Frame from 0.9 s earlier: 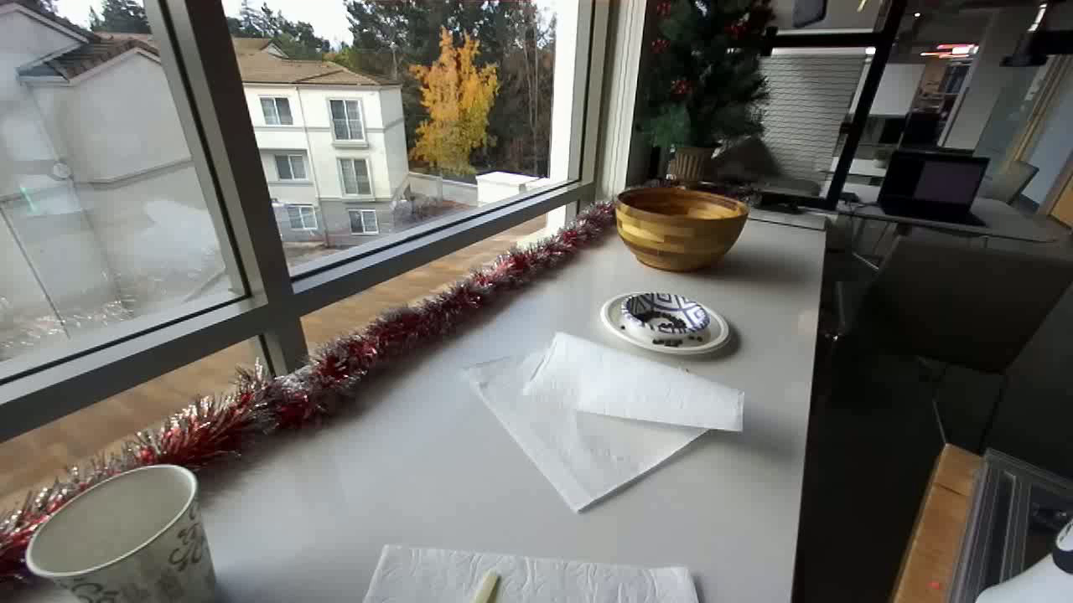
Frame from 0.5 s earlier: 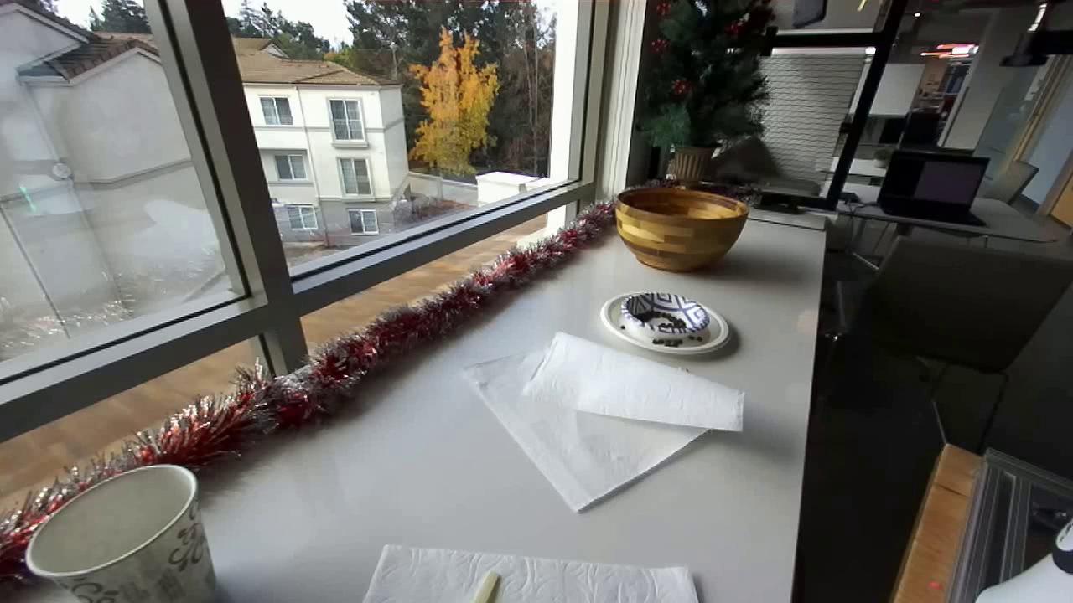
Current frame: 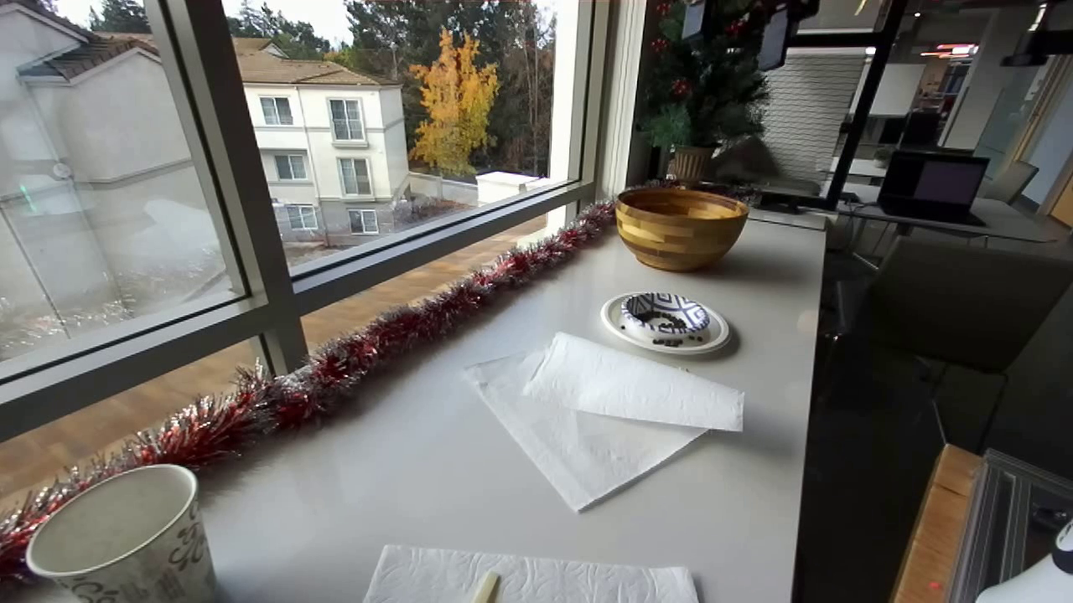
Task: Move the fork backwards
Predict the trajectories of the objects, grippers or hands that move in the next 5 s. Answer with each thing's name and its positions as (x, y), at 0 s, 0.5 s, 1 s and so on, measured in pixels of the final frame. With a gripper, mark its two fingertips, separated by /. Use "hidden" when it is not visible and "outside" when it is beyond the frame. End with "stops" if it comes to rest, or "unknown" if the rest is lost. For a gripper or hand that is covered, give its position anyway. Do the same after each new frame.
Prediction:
gripper: (769, 73)/(698, 49) (745, 207)/(675, 198) (755, 284)/(689, 277) (749, 325)/(686, 320) (750, 338)/(687, 334) (749, 367)/(688, 366) (726, 382)/(681, 381) (699, 390)/(683, 389) (696, 389)/(689, 389) (704, 364)/(697, 364) (700, 307)/(693, 305)

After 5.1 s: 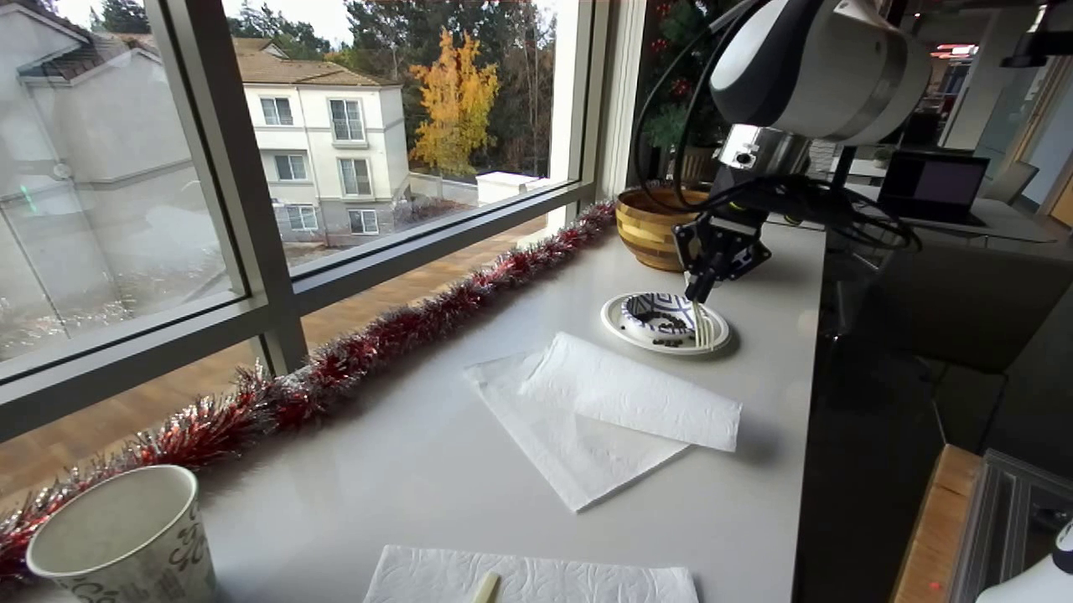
pale plastic fork: (699, 310) (695, 296) (670, 266) (625, 244) (595, 251) (600, 281) (595, 293) stops
gripper: (698, 300)/(691, 298) (697, 282)/(690, 280) (685, 271)/(679, 268) (626, 236)/(621, 233) (608, 251)/(604, 248) (607, 282)/(604, 279) (604, 291)/(599, 287) (612, 278)/(586, 264) (626, 291)/(578, 276) (660, 313)/(606, 302) (663, 314)/(609, 303)

